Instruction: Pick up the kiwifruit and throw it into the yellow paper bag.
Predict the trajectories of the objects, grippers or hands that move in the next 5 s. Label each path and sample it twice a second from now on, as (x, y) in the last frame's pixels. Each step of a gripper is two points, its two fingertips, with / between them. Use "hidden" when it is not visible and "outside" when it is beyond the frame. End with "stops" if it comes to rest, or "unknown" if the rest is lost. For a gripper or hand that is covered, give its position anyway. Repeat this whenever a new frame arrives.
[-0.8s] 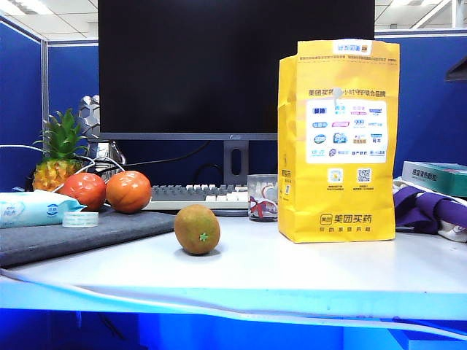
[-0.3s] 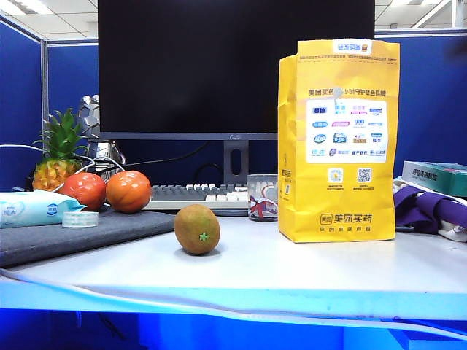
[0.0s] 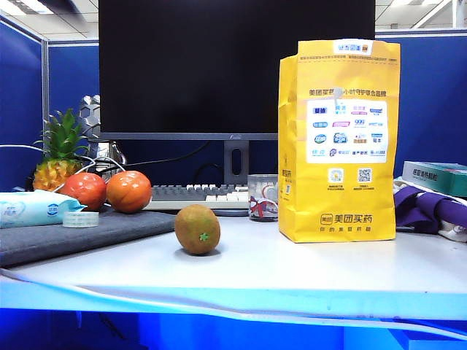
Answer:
brown kiwifruit: (197, 229) (197, 229) (197, 229) (197, 229) (201, 229) (209, 193) (219, 80) (262, 28) (313, 24) hidden hidden
robot's left gripper: (48, 66)/(93, 37) (120, 121)/(162, 104) (158, 148)/(206, 130) (165, 204)/(218, 194) (178, 226)/(232, 214) (220, 209)/(242, 205) (205, 83)/(222, 82) outside outside outside outside
robot's right gripper: outside (451, 9)/outside (372, 57)/(416, 95) (344, 61)/(378, 107) (341, 50)/(372, 98) (340, 45)/(370, 93) (341, 45)/(372, 88) outside outside outside outside

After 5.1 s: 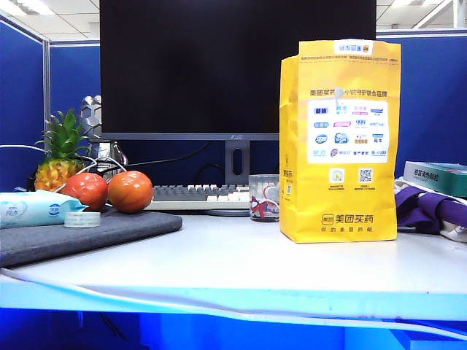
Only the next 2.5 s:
robot's left gripper: outside outside outside/(8, 39) outside outside outside
robot's right gripper: outside outside (435, 12)/outside (439, 24)/outside (447, 118)/outside (455, 79)/outside

